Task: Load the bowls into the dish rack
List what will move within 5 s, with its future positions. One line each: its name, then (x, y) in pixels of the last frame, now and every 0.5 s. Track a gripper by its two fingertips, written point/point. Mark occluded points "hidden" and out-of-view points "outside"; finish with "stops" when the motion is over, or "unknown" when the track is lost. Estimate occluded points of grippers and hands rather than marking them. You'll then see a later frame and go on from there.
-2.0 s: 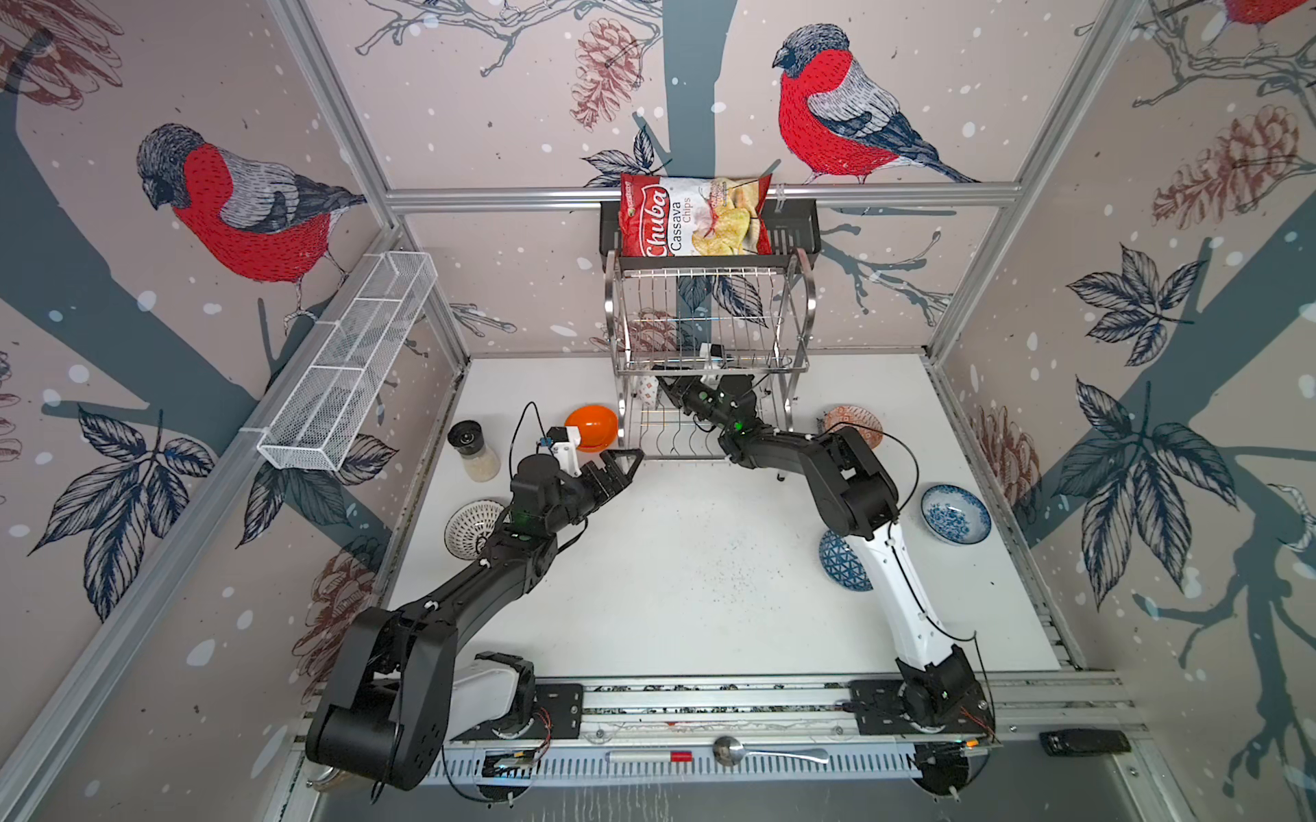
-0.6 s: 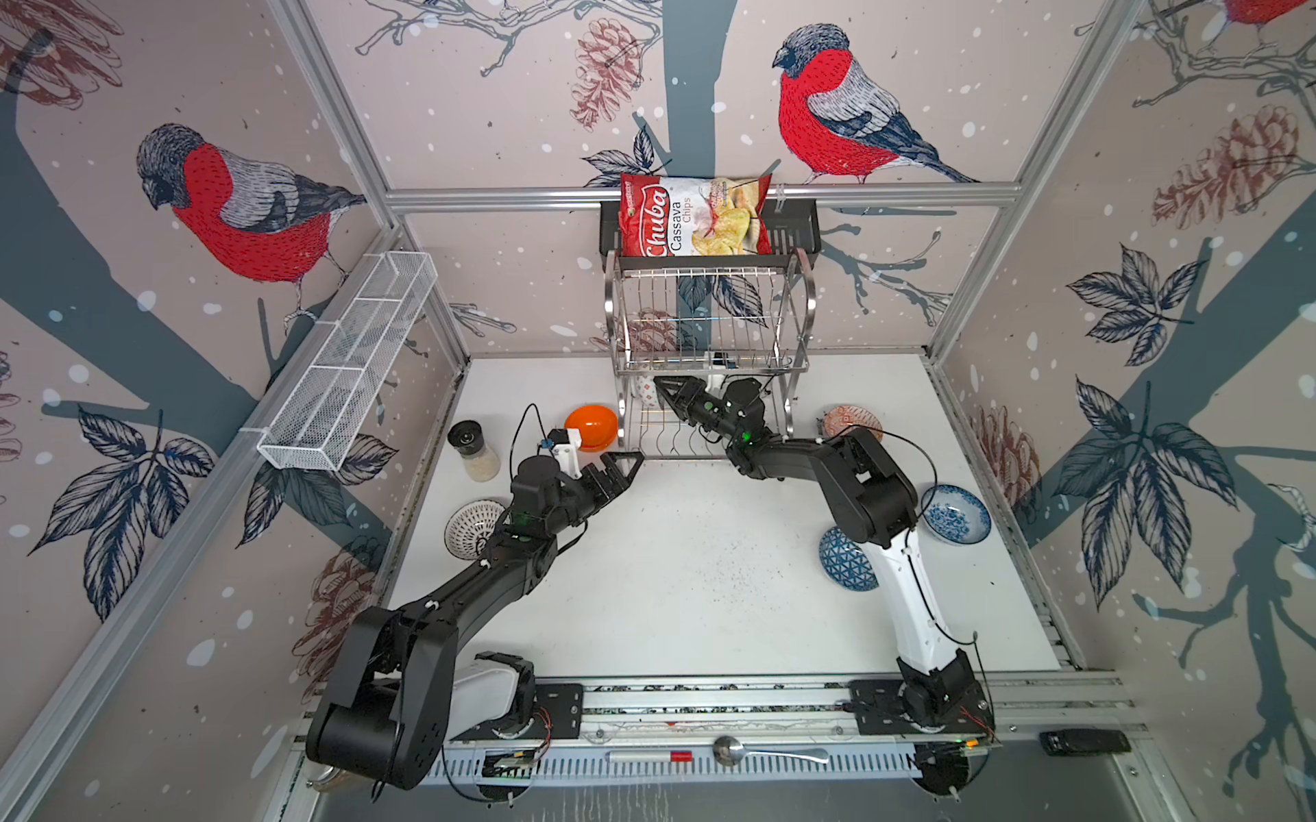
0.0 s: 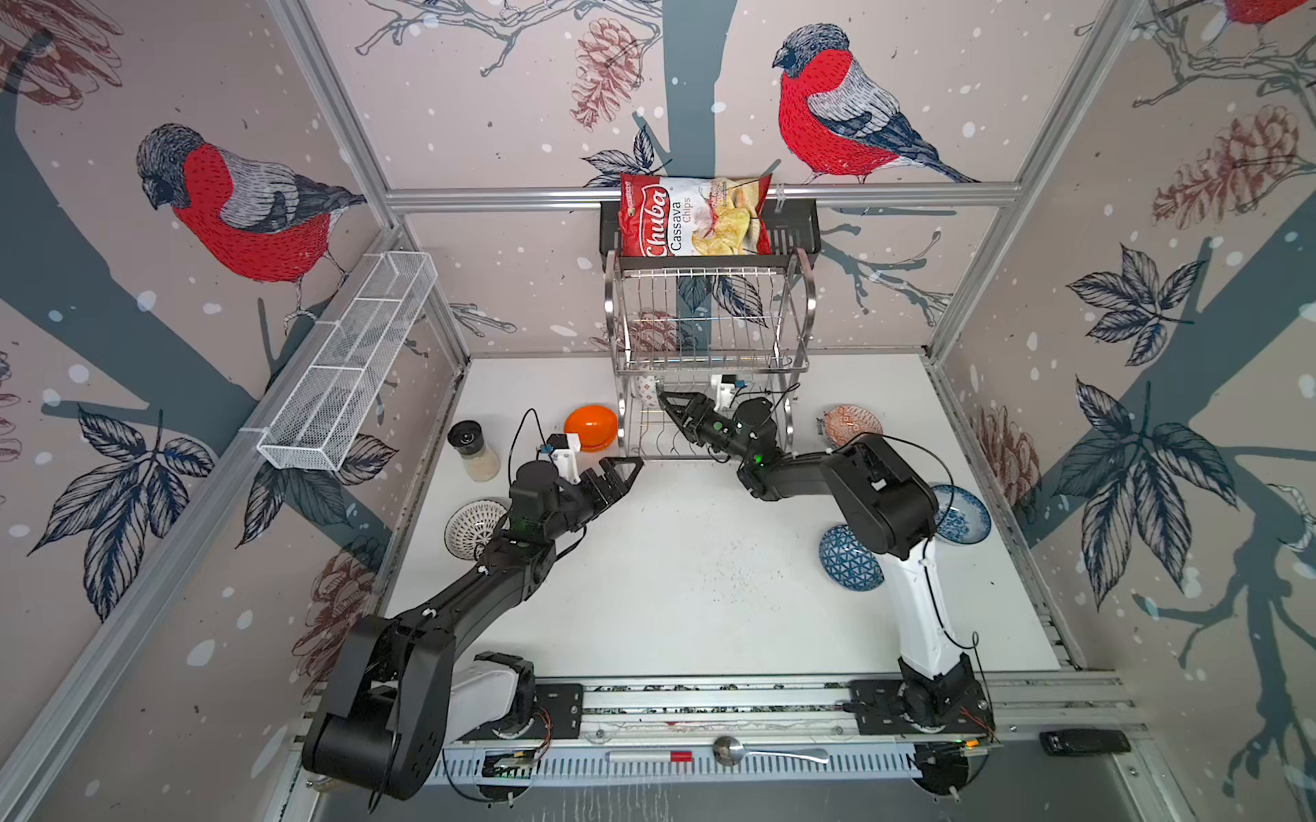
white patterned bowl: (477, 528) (477, 528) (477, 528) (477, 528) (477, 528) (477, 528) (477, 528) (477, 528) (494, 524) (558, 521) (626, 529)
robot's left gripper: (618, 481)/(641, 462) (612, 488)/(636, 468) (595, 489)/(624, 467) (542, 491)/(583, 462) (493, 513)/(539, 483) (477, 527)/(525, 502) (492, 529)/(523, 514) (508, 519)/(511, 517) (517, 512)/(521, 510) (592, 498)/(596, 497) (660, 522)/(664, 521)
robot's right gripper: (660, 395)/(665, 407) (663, 403)/(672, 420) (660, 423)/(677, 438) (646, 452)/(687, 440) (668, 477)/(713, 454) (677, 472)/(722, 450) (686, 466)/(731, 447) (696, 461)/(740, 446) (710, 455)/(754, 444) (731, 444)/(774, 440) (752, 436)/(796, 438)

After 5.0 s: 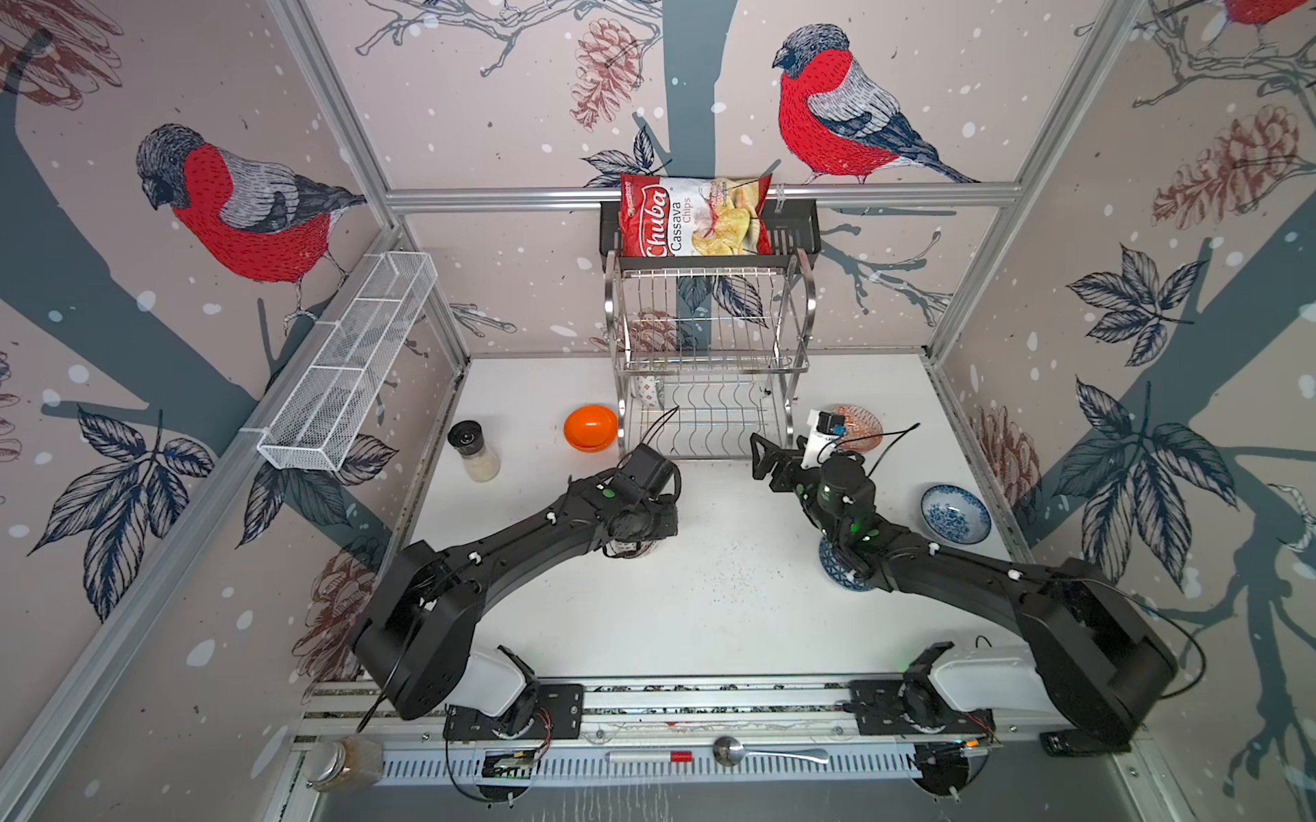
white patterned bowl: (629, 530) (649, 523) (670, 516) (677, 514) (677, 514) (677, 514) (677, 514) (677, 514) (679, 513) (692, 510) (707, 506)
robot's left gripper: (663, 522)/(667, 522) (696, 512)/(702, 512) (701, 520)/(711, 519) (700, 513)/(714, 513) (682, 489)/(710, 489) (622, 478)/(673, 473) (597, 512)/(644, 499) (610, 523)/(652, 510) (609, 527)/(651, 515) (619, 528)/(659, 517) (628, 521)/(666, 510)
robot's right gripper: (754, 436)/(797, 438) (762, 431)/(805, 437) (764, 431)/(807, 437) (767, 431)/(809, 439) (766, 433)/(808, 440) (760, 436)/(800, 443) (715, 447)/(757, 445) (686, 490)/(726, 482) (686, 501)/(712, 494) (707, 503)/(720, 500) (732, 495)/(748, 493)

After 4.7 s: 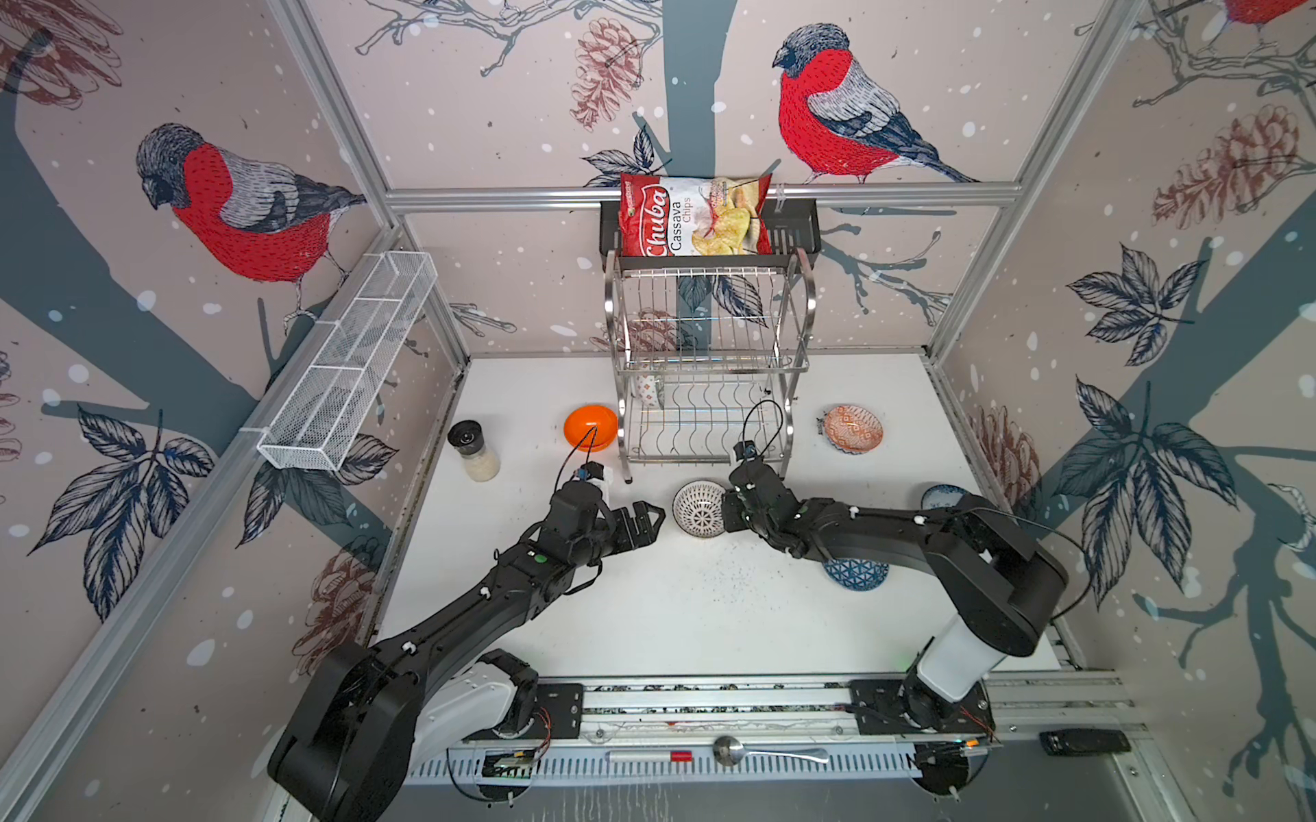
white patterned bowl: (701, 508) (711, 506) (712, 506) (716, 505) (716, 504) (729, 490) (724, 460) (710, 447) (703, 435) (701, 425) (695, 418)
robot's left gripper: (624, 525)/(663, 514) (628, 519)/(667, 509) (611, 512)/(649, 498) (608, 527)/(645, 511) (610, 530)/(646, 514) (619, 525)/(652, 509) (627, 484)/(660, 472) (607, 445)/(649, 443) stops
robot's right gripper: (724, 498)/(736, 496) (724, 488)/(746, 484) (684, 498)/(711, 489) (674, 519)/(692, 510) (684, 511)/(690, 509) (702, 502)/(706, 500) (704, 475)/(707, 474) (696, 453)/(699, 452) (696, 442)/(698, 442) (686, 421)/(688, 421) (679, 410)/(680, 411)

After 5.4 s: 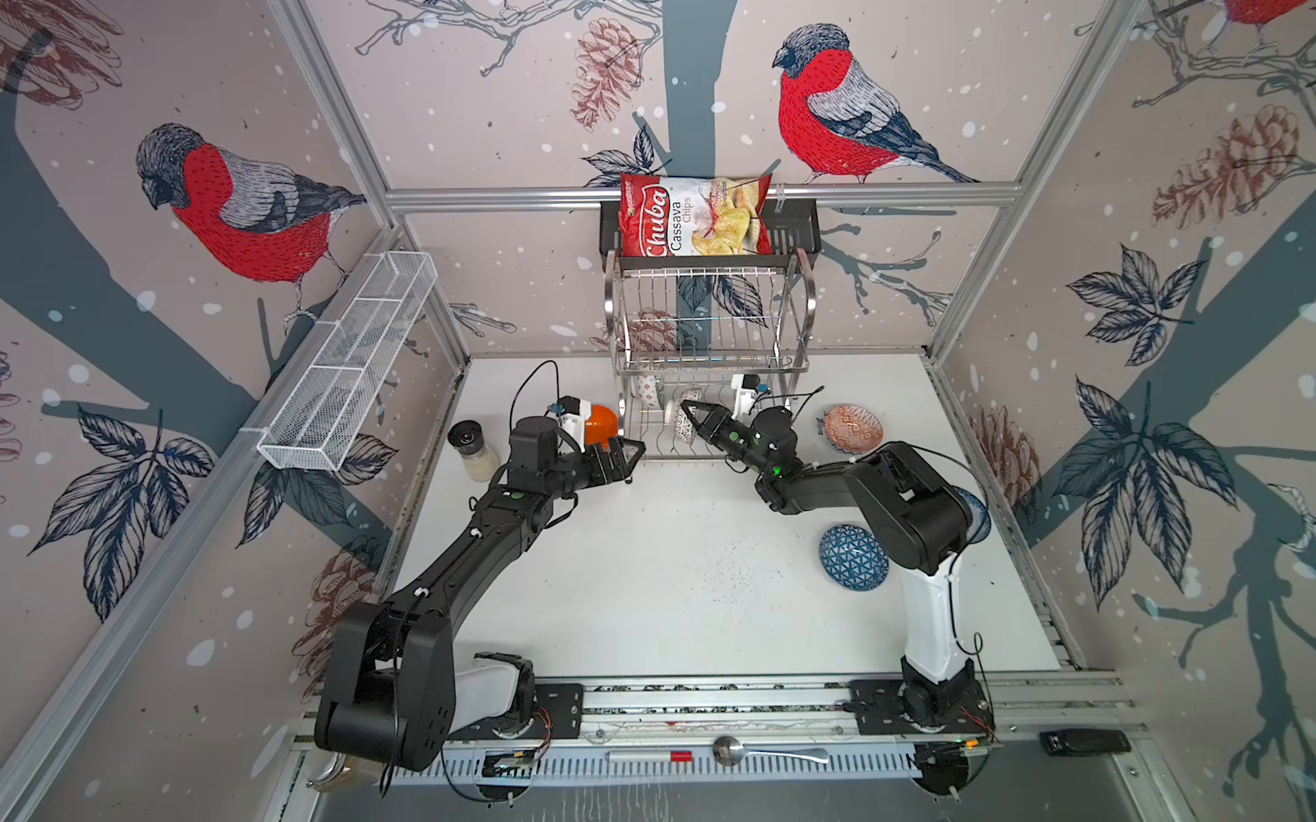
white patterned bowl: (691, 411) (687, 399) (681, 393) (674, 390) stops
robot's right gripper: (683, 402)/(684, 403) (684, 386)/(685, 388) (682, 376)/(682, 377) (677, 370)/(678, 371) (673, 368)/(674, 369) (670, 366)/(671, 367) (667, 368)/(668, 369) stops

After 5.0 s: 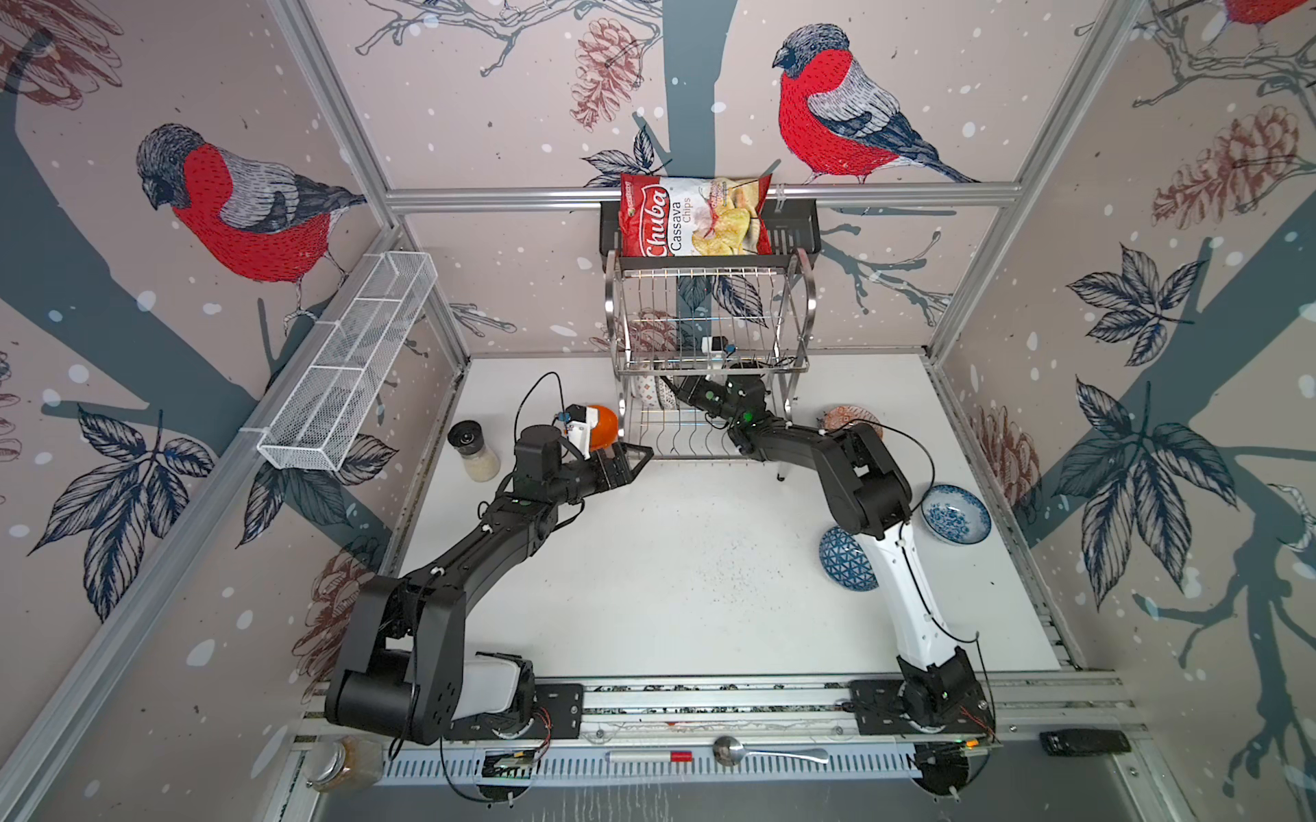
robot's left gripper: (624, 462)/(651, 452) (624, 462)/(651, 451) (624, 461)/(651, 451) (623, 461)/(651, 451) (623, 461)/(651, 451) (622, 459)/(651, 449) (619, 461)/(649, 449) (604, 459)/(638, 445) (595, 459)/(631, 444) stops
robot's right gripper: (661, 371)/(663, 373) (661, 372)/(665, 375) (662, 373)/(667, 376) (664, 375)/(670, 379) (666, 378)/(672, 382) (674, 384)/(682, 388) (680, 393)/(691, 400) (684, 406)/(703, 411) (686, 415)/(712, 420) (686, 424)/(712, 430) (699, 432)/(732, 435)

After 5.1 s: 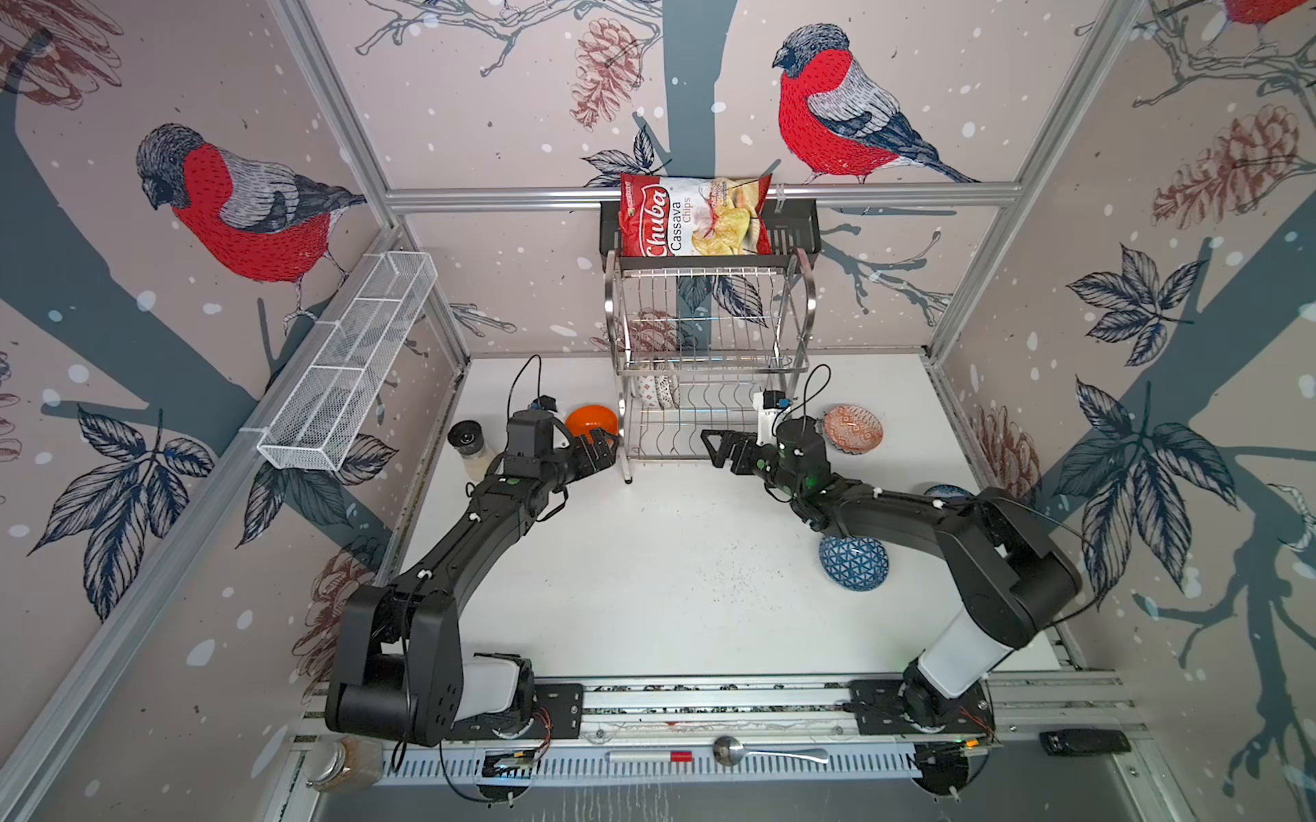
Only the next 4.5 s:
orange bowl: (590, 427) (590, 427) (590, 427) (590, 428) (587, 429) (582, 428) (577, 440) (580, 471) (654, 503) (679, 512)
robot's left gripper: (578, 456)/(617, 440) (541, 472)/(580, 448) (540, 461)/(578, 437) (545, 449)/(574, 431) (552, 450)/(570, 438) (560, 440)/(561, 439) (556, 452)/(559, 450) (547, 484)/(550, 482) (626, 508)/(629, 507) (659, 515)/(662, 515)
robot's right gripper: (703, 434)/(738, 436) (707, 447)/(752, 440) (716, 447)/(767, 437) (722, 439)/(775, 434) (726, 442)/(779, 436) (726, 443)/(779, 436) (725, 441)/(778, 436) (735, 436)/(787, 434) (745, 434)/(796, 435) (756, 431)/(806, 435)

